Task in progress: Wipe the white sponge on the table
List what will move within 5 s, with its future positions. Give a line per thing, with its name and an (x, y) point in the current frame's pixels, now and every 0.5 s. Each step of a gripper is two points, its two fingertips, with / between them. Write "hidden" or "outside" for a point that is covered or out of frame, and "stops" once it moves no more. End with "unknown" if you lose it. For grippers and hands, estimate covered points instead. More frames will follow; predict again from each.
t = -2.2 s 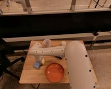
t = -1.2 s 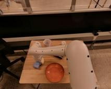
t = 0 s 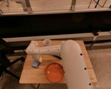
blue sponge: (36, 64) (35, 64) (34, 63) (34, 62) (34, 61) (34, 60) (35, 58) (36, 57) (38, 57) (39, 57) (41, 57)
robot's right gripper: (38, 62)/(37, 62) (37, 61)/(37, 61) (36, 61)/(36, 61) (36, 60)/(35, 60) (36, 59)/(35, 59) (37, 58)/(36, 58) (37, 57)/(37, 56) (39, 56)/(38, 56) (41, 55)/(40, 55) (42, 55)/(42, 55) (44, 56)/(43, 55)

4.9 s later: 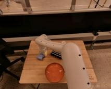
blue sponge: (41, 57) (42, 57) (43, 57) (43, 58) (43, 59) (42, 60) (41, 63) (39, 64) (37, 64) (36, 63) (34, 63)
robot's right gripper: (43, 55)/(43, 55) (44, 56)/(44, 56) (45, 57)/(45, 56) (45, 57)/(45, 56) (45, 57)/(45, 56) (44, 60)/(43, 60) (42, 61)/(42, 61) (40, 62)/(40, 61) (39, 62)/(38, 62) (36, 61)/(36, 61) (36, 60)/(35, 60)

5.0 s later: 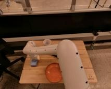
blue sponge: (34, 63) (34, 62) (33, 62) (32, 61) (32, 60) (32, 59) (33, 57) (35, 56) (36, 55) (37, 55) (38, 55)
robot's right gripper: (36, 60)/(35, 60) (35, 60)/(35, 60) (35, 59)/(34, 59) (33, 59)/(33, 59) (33, 58)/(32, 58) (33, 56)/(33, 56) (35, 55)/(34, 55) (36, 54)/(36, 54) (38, 53)/(37, 53) (39, 52)/(39, 52) (40, 53)/(39, 53)

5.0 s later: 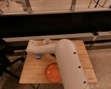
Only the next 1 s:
blue sponge: (38, 55) (39, 56) (40, 57)

